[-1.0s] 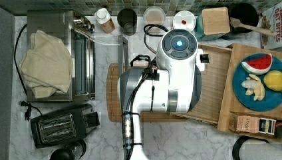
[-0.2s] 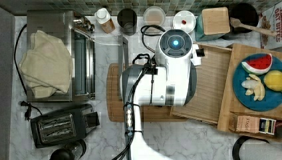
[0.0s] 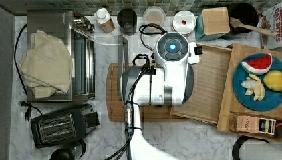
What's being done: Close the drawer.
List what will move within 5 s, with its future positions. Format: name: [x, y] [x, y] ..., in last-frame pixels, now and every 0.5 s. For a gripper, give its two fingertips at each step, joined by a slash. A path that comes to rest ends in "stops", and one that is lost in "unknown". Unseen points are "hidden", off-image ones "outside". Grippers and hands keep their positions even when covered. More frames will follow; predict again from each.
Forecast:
wooden drawer with black handle: [202, 82] [202, 82] [202, 82] [202, 82] [202, 82] [202, 82] [206, 83] [217, 85] [241, 89] [246, 90] [246, 90]
gripper: [168, 68]/[165, 65] [166, 69]/[163, 68] [163, 70]/[160, 68] [160, 67]/[157, 66] [162, 75]/[159, 74] [164, 72]/[161, 71] [166, 73]/[163, 73] [178, 75]/[174, 75] [207, 81]/[203, 80] [211, 82]/[208, 81] [211, 81]/[208, 81]

